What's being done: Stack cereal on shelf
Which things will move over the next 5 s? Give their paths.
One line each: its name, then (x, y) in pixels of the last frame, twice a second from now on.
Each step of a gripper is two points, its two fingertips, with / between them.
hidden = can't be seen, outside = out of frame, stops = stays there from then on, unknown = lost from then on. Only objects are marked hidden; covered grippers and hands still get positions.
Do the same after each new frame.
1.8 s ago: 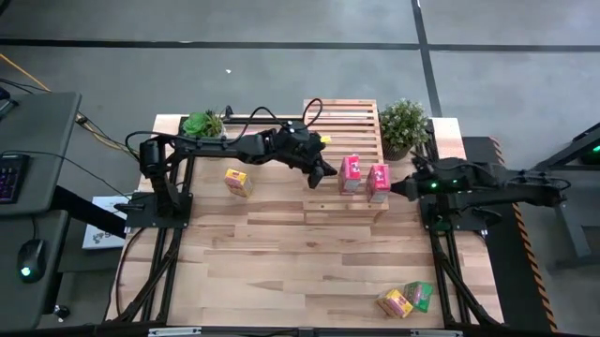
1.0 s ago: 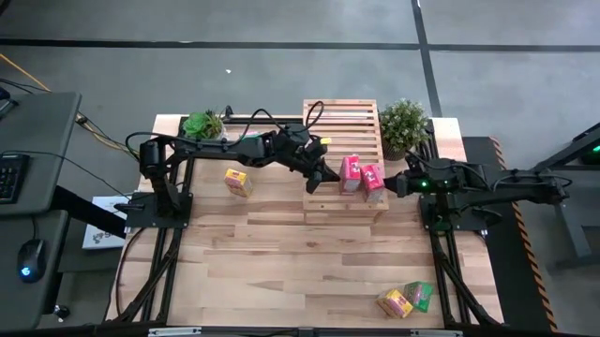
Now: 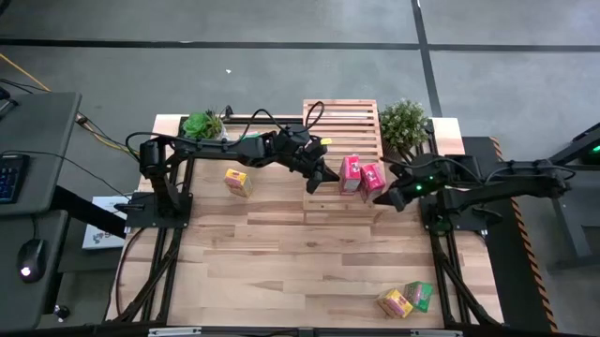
robot's left gripper: (339, 180)/(339, 180) (339, 179)/(339, 179) (339, 179)/(339, 179) (339, 178)/(339, 178) (340, 179)/(340, 179) (341, 187)/(341, 187) (337, 179)/(337, 179) (336, 169)/(336, 169) (336, 169)/(336, 169) (327, 154)/(327, 154) (328, 159)/(328, 159)
robot's right gripper: (373, 201)/(373, 201) (368, 198)/(368, 198) (362, 199)/(362, 199) (380, 192)/(380, 192) (371, 181)/(371, 181) (370, 176)/(370, 176) (376, 187)/(376, 187) (367, 197)/(367, 197) (365, 192)/(365, 192) (376, 198)/(376, 198) (382, 165)/(382, 165)

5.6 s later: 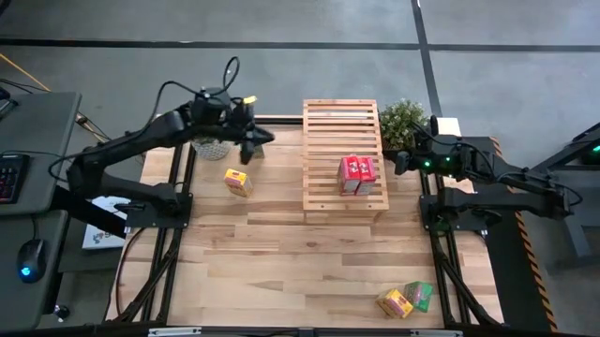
yellow cereal box: (238, 183) (238, 183) (238, 183) (238, 183) (238, 183) (239, 183) (245, 180) (274, 160) (304, 140) (328, 126) (329, 136)
robot's left gripper: (271, 137)/(272, 140) (244, 156)/(246, 171) (239, 163)/(235, 182) (237, 171)/(232, 189) (240, 174)/(234, 191) (239, 177)/(234, 193) (241, 179)/(238, 189) (244, 165)/(242, 173) (286, 96)/(285, 107) (325, 122)/(324, 134) (329, 133)/(329, 144)

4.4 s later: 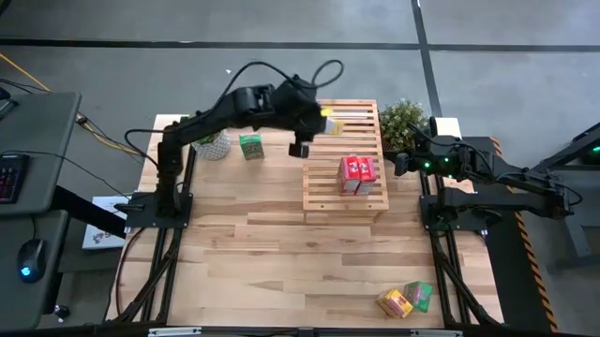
yellow cereal box: (327, 124) (329, 134) (331, 143) (336, 148) (342, 147) (342, 147) (342, 147) (342, 147) (342, 147) (341, 143) (338, 143)
robot's left gripper: (323, 117)/(321, 128) (328, 133)/(328, 144) (330, 137)/(330, 151) (336, 133)/(337, 149) (334, 118)/(335, 135) (316, 115)/(316, 115) (304, 127)/(304, 127) (322, 150)/(322, 150) (334, 160)/(334, 160) (330, 145)/(330, 145) (327, 136)/(327, 136)
robot's right gripper: (383, 152)/(383, 152) (383, 152)/(383, 152) (383, 152)/(383, 152) (383, 152)/(383, 152) (383, 151)/(383, 151) (382, 143)/(382, 143) (361, 123)/(361, 123) (350, 128)/(350, 128) (349, 130)/(349, 130) (347, 137)/(347, 137) (350, 140)/(350, 140)

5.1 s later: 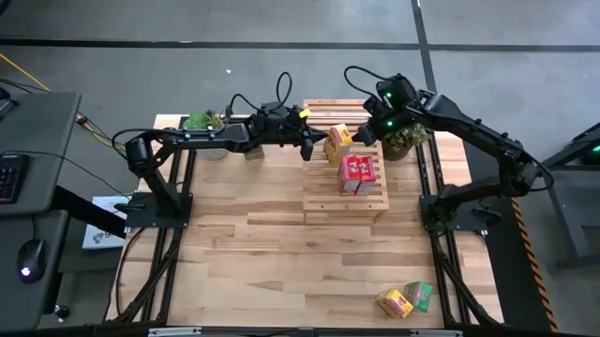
robot's left gripper: (327, 135)/(327, 135) (325, 142)/(325, 142) (325, 142)/(325, 142) (328, 149)/(328, 149) (331, 153)/(331, 153) (329, 144)/(329, 144) (332, 148)/(332, 148) (327, 140)/(327, 140) (328, 138)/(328, 138) (331, 156)/(331, 156) (334, 159)/(334, 159)
robot's right gripper: (351, 139)/(351, 139) (351, 139)/(351, 139) (349, 145)/(349, 145) (352, 141)/(352, 141) (362, 132)/(362, 132) (362, 131)/(362, 131) (362, 131)/(362, 131) (366, 129)/(366, 129) (348, 114)/(348, 114) (346, 119)/(346, 119) (347, 128)/(347, 128)

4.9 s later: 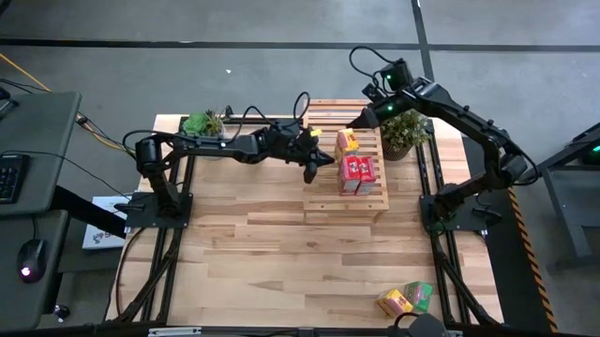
robot's left gripper: (334, 161)/(334, 161) (331, 148)/(331, 148) (311, 122)/(311, 122) (281, 110)/(283, 114) (266, 103)/(273, 115) (253, 125)/(261, 136) (250, 131)/(256, 144) (250, 137)/(254, 150) (249, 142)/(253, 154) stops
robot's right gripper: (346, 127)/(346, 127) (349, 131)/(349, 131) (355, 121)/(355, 121) (362, 117)/(362, 117) (376, 121)/(376, 121) stops

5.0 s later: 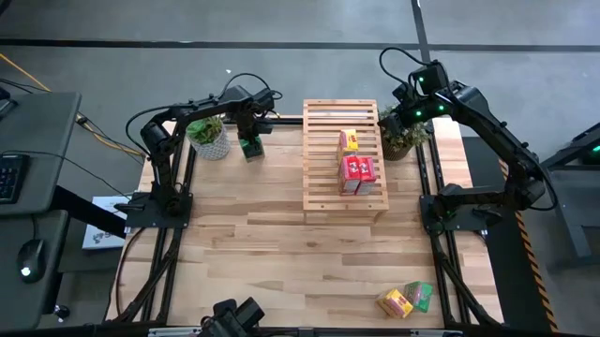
green cereal box: (251, 146) (251, 141) (255, 124) (305, 104) (317, 123) (317, 126) (317, 129) (313, 137) (294, 167) (282, 186) (282, 186)
robot's left gripper: (249, 142)/(253, 154) (250, 145)/(253, 152) (253, 120)/(257, 127) (296, 99)/(299, 108) (309, 119)/(313, 128) (314, 121)/(317, 129) (321, 120)/(325, 130) (325, 115)/(330, 129) (307, 105)/(313, 119) (269, 116)/(277, 125) (266, 165)/(272, 172)

